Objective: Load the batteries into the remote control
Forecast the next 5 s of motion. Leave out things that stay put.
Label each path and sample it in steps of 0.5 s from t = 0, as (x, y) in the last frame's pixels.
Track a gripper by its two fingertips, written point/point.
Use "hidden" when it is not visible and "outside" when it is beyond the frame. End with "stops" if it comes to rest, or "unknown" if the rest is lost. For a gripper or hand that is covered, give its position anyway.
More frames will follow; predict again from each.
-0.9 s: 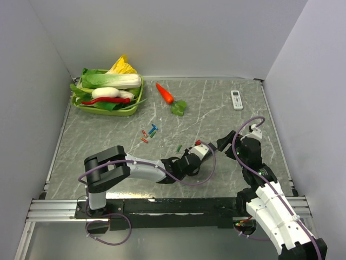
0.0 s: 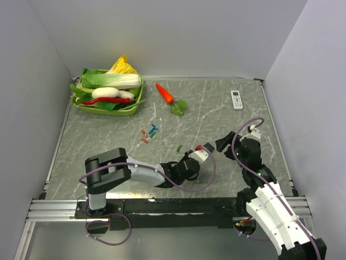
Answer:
robot's left gripper: (190, 158)/(194, 161) (190, 159)/(194, 162) (190, 159)/(194, 162) (187, 156)/(191, 159) (183, 154)/(187, 157) (188, 153)/(192, 156) (190, 153)/(193, 156) (190, 152)/(195, 158) (159, 143)/(173, 147) (149, 143)/(162, 140) (149, 147)/(162, 143)
robot's right gripper: (217, 141)/(229, 147) (216, 142)/(228, 147) (216, 142)/(227, 147) (212, 143)/(223, 147) (198, 145)/(205, 147) (192, 149)/(197, 151) (189, 152)/(192, 154) (189, 154)/(189, 154) (189, 155)/(189, 155) (185, 160)/(185, 160) (186, 163)/(186, 163)

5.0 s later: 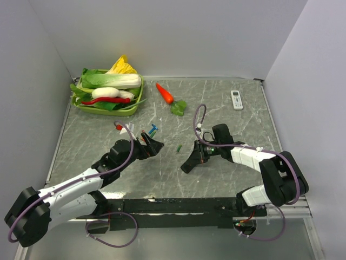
robot's left gripper: (149, 147)/(162, 143) (149, 147)/(162, 144) (149, 147)/(162, 144) (150, 148)/(163, 145) (150, 148)/(163, 145) (150, 148)/(163, 145) (150, 148)/(163, 145) (151, 147)/(164, 144) (151, 146)/(164, 144) (143, 141)/(156, 136) (101, 109)/(117, 99)
robot's right gripper: (186, 163)/(186, 163) (186, 162)/(186, 162) (186, 162)/(186, 162) (186, 162)/(187, 162) (187, 163)/(189, 162) (187, 163)/(193, 160) (191, 157)/(197, 154) (191, 160)/(192, 159) (191, 161)/(192, 161) (192, 153)/(197, 152) (224, 112)/(244, 114)

